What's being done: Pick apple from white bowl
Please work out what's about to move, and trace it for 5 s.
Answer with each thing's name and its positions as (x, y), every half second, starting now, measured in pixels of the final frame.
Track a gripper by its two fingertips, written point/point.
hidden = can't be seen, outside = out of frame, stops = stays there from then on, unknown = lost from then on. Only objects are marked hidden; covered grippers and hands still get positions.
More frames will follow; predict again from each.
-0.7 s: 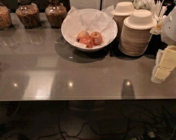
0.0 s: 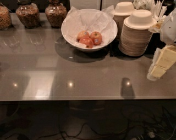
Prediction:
robot gripper with yellow fingers: (151, 78)/(149, 30) (135, 66)/(137, 21) (119, 54)/(125, 12) (107, 44)/(111, 3) (103, 41)/(105, 1) (105, 40)/(105, 1) (105, 39)/(101, 1) (105, 39)/(99, 2) (106, 40)/(96, 2) (104, 41)/(97, 11) (102, 43)/(97, 16)

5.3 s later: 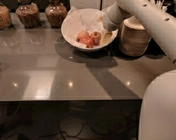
robot gripper with yellow fingers: (101, 44)/(97, 19) (100, 45)/(97, 22) (100, 45)/(97, 25) (99, 46)/(97, 26) (99, 46)/(97, 27) (97, 46)/(95, 24) (96, 45)/(94, 25) (96, 44)/(93, 28) (95, 43)/(93, 31) stops

